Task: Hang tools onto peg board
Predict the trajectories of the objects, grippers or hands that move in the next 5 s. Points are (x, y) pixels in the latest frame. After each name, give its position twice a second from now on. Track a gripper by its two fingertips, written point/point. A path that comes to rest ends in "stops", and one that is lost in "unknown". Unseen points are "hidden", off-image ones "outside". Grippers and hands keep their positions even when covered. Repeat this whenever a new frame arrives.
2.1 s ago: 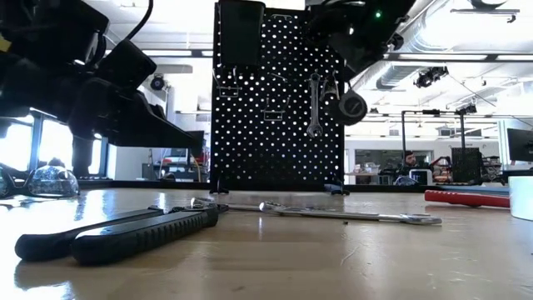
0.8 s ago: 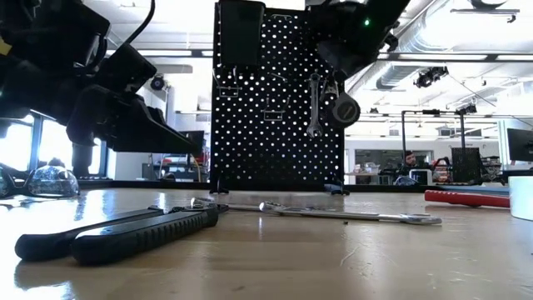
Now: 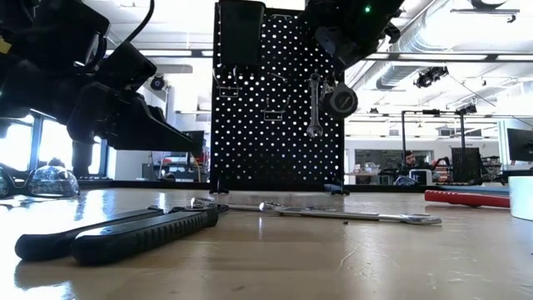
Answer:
round tape measure: (339, 101) (337, 110) (336, 110) (330, 110) (334, 115) (338, 120) (333, 128) stops
robot's left gripper: (197, 148)/(192, 149) (196, 148)/(192, 150) (196, 149)/(192, 151) (196, 149)/(192, 151) (196, 149)/(191, 151) (195, 150)/(190, 151) (195, 151)/(190, 152) (193, 154)/(188, 156) (188, 157)/(177, 157) (179, 166)/(166, 165) (183, 167)/(173, 166)
robot's right gripper: (336, 76)/(336, 76) (334, 86)/(334, 86) (334, 85)/(334, 85) (327, 85)/(327, 85) (336, 91)/(336, 91) (337, 98)/(337, 98) (335, 98)/(341, 95) (332, 90)/(342, 84) (365, 64)/(372, 60) (462, 114)/(464, 110) (469, 187)/(474, 180)

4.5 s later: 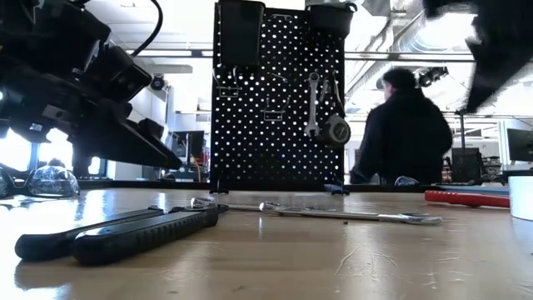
red utility knife: (471, 199) (470, 199) (469, 199) (468, 199) (468, 199) (389, 133) (321, 76) hidden hidden hidden hidden
robot's left gripper: (179, 167)/(166, 166) (183, 167)/(173, 166) (180, 169)/(167, 168) (179, 170)/(167, 169) (180, 169)/(168, 167) (206, 142)/(198, 138) (246, 46)/(241, 31) outside outside outside outside
robot's right gripper: (468, 125)/(470, 119) (465, 186)/(470, 180) (429, 201)/(435, 199) (425, 194)/(428, 194) (447, 201)/(447, 201) (427, 212)/(427, 211) (279, 21)/(280, 33) outside outside outside outside

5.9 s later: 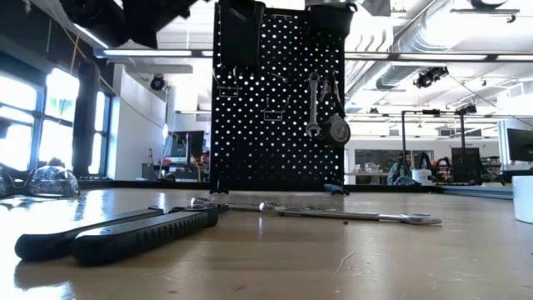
robot's right gripper: outside outside/(268, 4) (251, 3)/(258, 20) (257, 11)/(264, 29) outside/(261, 10) outside outside outside outside outside (273, 16)/(283, 24)

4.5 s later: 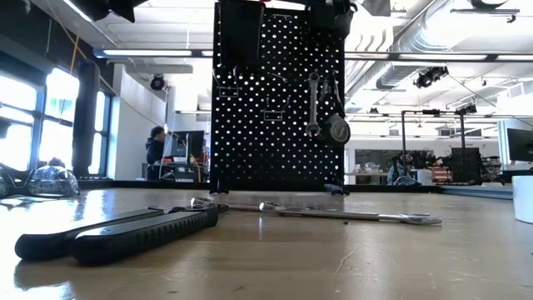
robot's left gripper: outside outside outside outside outside outside (240, 14)/(240, 9) outside outside (150, 33)/(139, 19) (157, 103)/(141, 90)
robot's right gripper: outside (273, 16)/(283, 24) (276, 32)/(288, 41) (276, 36)/(288, 45) (276, 40)/(287, 49) (277, 44)/(288, 53) (279, 38)/(289, 48) (281, 36)/(291, 45) (282, 40)/(284, 53) (302, 75)/(301, 88) (290, 141)/(291, 148)

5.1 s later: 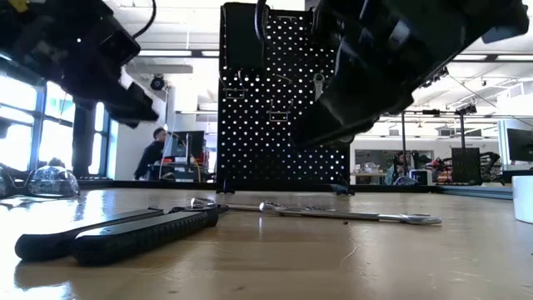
large silver wrench: (261, 207) (261, 207) (270, 206) (279, 206) (287, 206) (291, 205) (294, 205) (289, 201) (284, 197) (284, 197) (282, 179)
robot's left gripper: (156, 117)/(139, 106) (182, 162)/(166, 158) (229, 204)/(221, 206) (225, 198)/(220, 199) (226, 213)/(221, 216) (225, 224)/(220, 227) (225, 223)/(220, 227) (225, 222)/(221, 226) (224, 223)/(221, 227) (229, 217)/(225, 221) (234, 202)/(233, 203)
robot's right gripper: (290, 150)/(292, 156) (284, 145)/(288, 151) (300, 153)/(305, 158) (303, 154)/(308, 158) (297, 157)/(303, 160) (307, 218)/(316, 213) (341, 247)/(343, 237) (357, 253)/(357, 246) (362, 250)/(362, 250) (357, 247)/(357, 247) (362, 217)/(361, 214)

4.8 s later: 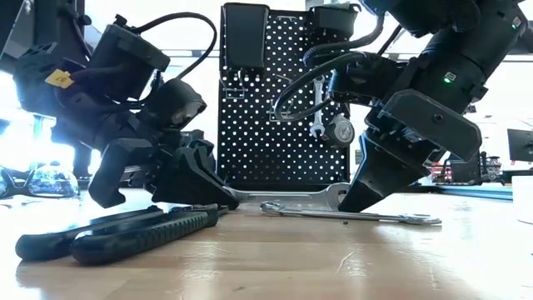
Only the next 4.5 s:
large silver wrench: (284, 197) (279, 151) (242, 58) (242, 62) (253, 67) (272, 72) (286, 74) (347, 68) (369, 12) hidden
robot's left gripper: (231, 213)/(231, 213) (236, 159)/(236, 159) (211, 68)/(210, 68) (204, 51)/(203, 51) (228, 68)/(227, 68) (238, 63)/(237, 63) (245, 58)/(237, 58) (241, 19)/(231, 16) outside (196, 9)/(187, 5)
robot's right gripper: (356, 244)/(356, 242) (377, 148)/(377, 147) (355, 66)/(356, 72) (290, 20)/(294, 30) (273, 62)/(277, 73) (267, 99)/(271, 105) (282, 112)/(282, 112) (347, 100)/(348, 100) (365, 32)/(365, 32) outside

